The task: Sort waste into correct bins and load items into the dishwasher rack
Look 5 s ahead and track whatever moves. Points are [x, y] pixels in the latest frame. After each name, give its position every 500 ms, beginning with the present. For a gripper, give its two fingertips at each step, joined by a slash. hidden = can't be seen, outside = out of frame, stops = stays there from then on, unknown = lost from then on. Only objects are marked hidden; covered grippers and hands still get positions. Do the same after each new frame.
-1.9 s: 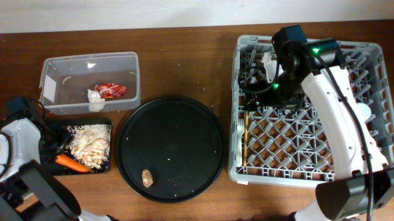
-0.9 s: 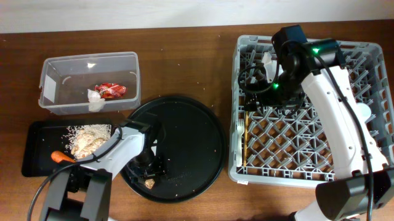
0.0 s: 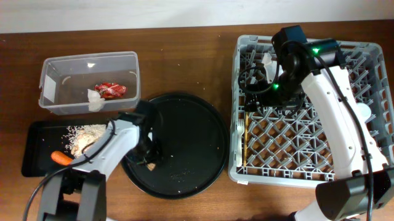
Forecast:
brown food scrap: [150, 164] hidden hidden hidden [70, 145] hidden hidden hidden [69, 145] stops
robot's left gripper: [148, 165]/[155, 163] [95, 146]/[100, 142] [64, 148]/[69, 143] [62, 154]/[68, 147] [67, 154]/[78, 141] [121, 142]/[143, 137] [108, 138]/[134, 133] [85, 151]/[123, 146] [85, 169]/[123, 164] [86, 175]/[124, 170] [86, 175]/[125, 170]
robot's right gripper: [246, 110]/[277, 108] [246, 110]/[277, 108] [246, 110]/[277, 109] [246, 110]/[277, 109] [246, 110]/[277, 109] [245, 107]/[276, 106] [284, 100]/[316, 107] [299, 127]/[336, 131] [298, 140]/[335, 144] [303, 141]/[341, 145] [290, 131]/[326, 128]

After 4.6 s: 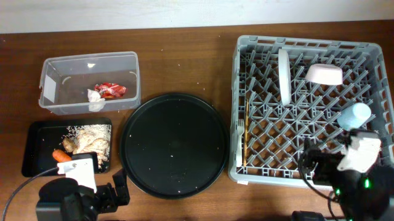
robot's left gripper: [86, 175]/[124, 170] [86, 175]/[125, 170] [86, 176]/[125, 170] [86, 175]/[125, 170] [86, 175]/[125, 170] [89, 164]/[126, 159] [101, 142]/[134, 140] stops
robot's right gripper: [306, 138]/[346, 141] [288, 129]/[323, 126] [281, 133]/[312, 133] stops

